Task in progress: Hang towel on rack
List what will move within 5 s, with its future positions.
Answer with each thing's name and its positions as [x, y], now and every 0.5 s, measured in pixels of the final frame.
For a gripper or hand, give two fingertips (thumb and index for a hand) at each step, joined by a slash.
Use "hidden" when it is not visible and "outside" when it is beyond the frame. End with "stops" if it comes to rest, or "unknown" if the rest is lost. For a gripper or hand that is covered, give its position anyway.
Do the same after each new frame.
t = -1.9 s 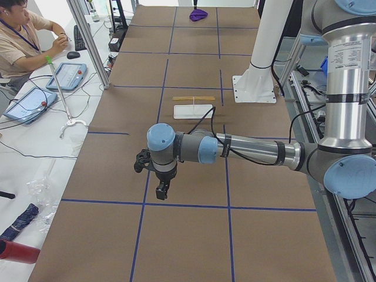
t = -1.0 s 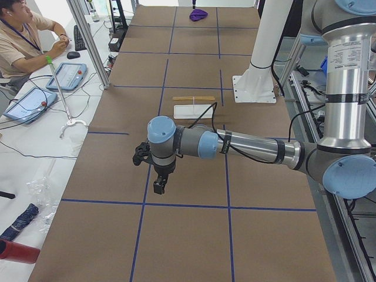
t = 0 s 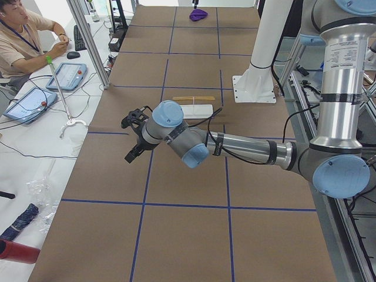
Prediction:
purple towel: [198, 15] [198, 15] [198, 15] [198, 15] [198, 15] [198, 15] [197, 18] [190, 16] [176, 19] [177, 34] [182, 47]
human hand on the left: [64, 42]/[68, 42] [64, 42]/[68, 42] [64, 42]/[68, 42] [64, 42]/[68, 42] [64, 41]/[68, 41] [64, 41]/[68, 41] [64, 41]/[68, 41] [64, 42]/[68, 42] [64, 42]/[68, 42] [64, 41]/[68, 41] [38, 21]/[39, 17]
robot's left gripper: [130, 159]/[145, 146] [129, 156]/[144, 142] [129, 155]/[144, 141] [129, 154]/[144, 141] [129, 154]/[144, 140] [129, 154]/[144, 140] [128, 152]/[144, 139] [127, 150]/[143, 137] [133, 147]/[148, 135] [135, 125]/[145, 110] [148, 93]/[149, 79]
robot's right gripper: [194, 9]/[193, 4] [199, 13]/[196, 7] [200, 17]/[196, 11] [202, 20]/[198, 15] [203, 20]/[200, 16] [201, 18]/[201, 18] [196, 16]/[196, 16] [186, 3]/[186, 3] outside [174, 11]/[174, 11] [179, 29]/[179, 29]

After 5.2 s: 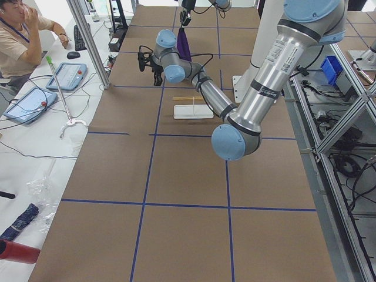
purple towel: [183, 51] [185, 57] [187, 63] [188, 66] [187, 66] [187, 69] [187, 71] [185, 79] [183, 90] [182, 96] [182, 101]
human hand on the left: [25, 11]/[25, 6] [26, 12]/[26, 7] [26, 14]/[27, 9] [23, 15]/[25, 10] [20, 15]/[20, 11] [17, 17]/[14, 12] [13, 18]/[8, 14] stops
robot's left gripper: [155, 86]/[154, 72] [169, 71]/[164, 61] [179, 67]/[175, 58] [182, 66]/[178, 57] [183, 63]/[179, 56] [181, 60]/[181, 60] [182, 60]/[181, 60] [181, 67]/[181, 67] [180, 82]/[180, 82] [183, 103]/[183, 103] [183, 112]/[183, 111]
robot's right gripper: [181, 32]/[181, 32] [185, 37]/[185, 37] [186, 37]/[186, 37] [184, 36]/[184, 36] [184, 36]/[184, 36] [184, 36]/[184, 36] [185, 39]/[184, 38] [186, 40]/[182, 35] [183, 33]/[178, 25] [182, 25]/[176, 17] [184, 21]/[180, 14]

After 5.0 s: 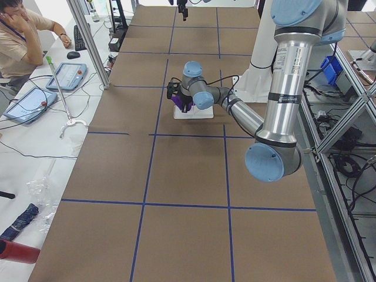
human hand on the left: [12, 18]/[6, 15] [12, 18]/[6, 15] [12, 19]/[6, 15] [12, 19]/[7, 15] [13, 19]/[7, 17] [15, 20]/[8, 18] [16, 20]/[10, 17] [17, 20]/[13, 16] [18, 20]/[15, 16] [20, 21]/[19, 16] [23, 21]/[25, 15]
robot's left gripper: [183, 112]/[183, 112] [181, 116]/[182, 112] [168, 132]/[174, 120] [164, 164]/[170, 147] [164, 194]/[170, 174] [177, 208]/[180, 187] [178, 206]/[181, 185] [174, 207]/[178, 187] stops
robot's right gripper: [184, 21]/[180, 13] [186, 16]/[183, 9] [186, 12]/[185, 5] [191, 6]/outside [195, 6]/[195, 2] [193, 7]/[194, 2] stops

